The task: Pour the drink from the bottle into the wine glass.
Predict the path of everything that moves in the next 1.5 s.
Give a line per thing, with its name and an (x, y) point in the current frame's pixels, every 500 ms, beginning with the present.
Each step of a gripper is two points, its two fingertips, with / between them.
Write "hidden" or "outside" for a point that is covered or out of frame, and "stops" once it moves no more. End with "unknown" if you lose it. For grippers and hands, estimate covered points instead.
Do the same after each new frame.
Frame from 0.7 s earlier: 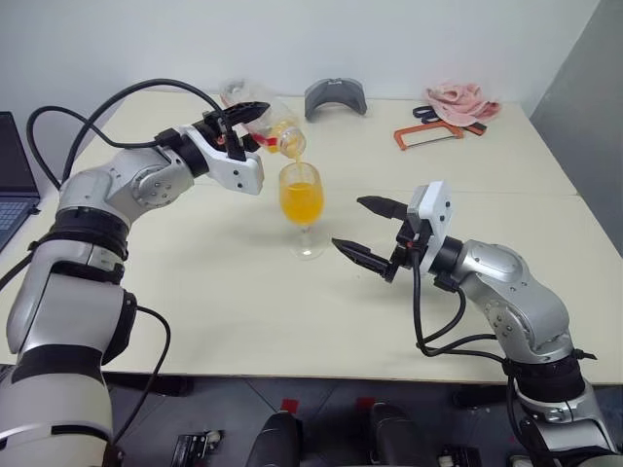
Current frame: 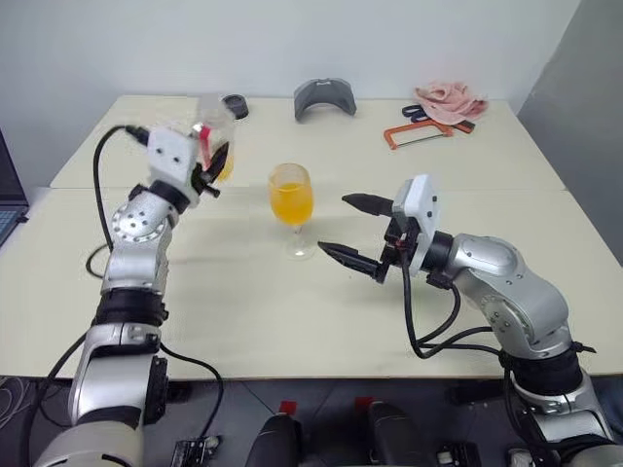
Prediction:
clear plastic bottle with red label: (214, 139) (192, 200) (190, 204) (189, 204)
left gripper: (229, 142)/(192, 137) (204, 197)/(168, 196) (206, 205)/(166, 200) (208, 226)/(164, 218)
right gripper: (342, 197)/(317, 243) (324, 215)/(303, 263) (317, 213)/(296, 261) (345, 229)/(320, 267)

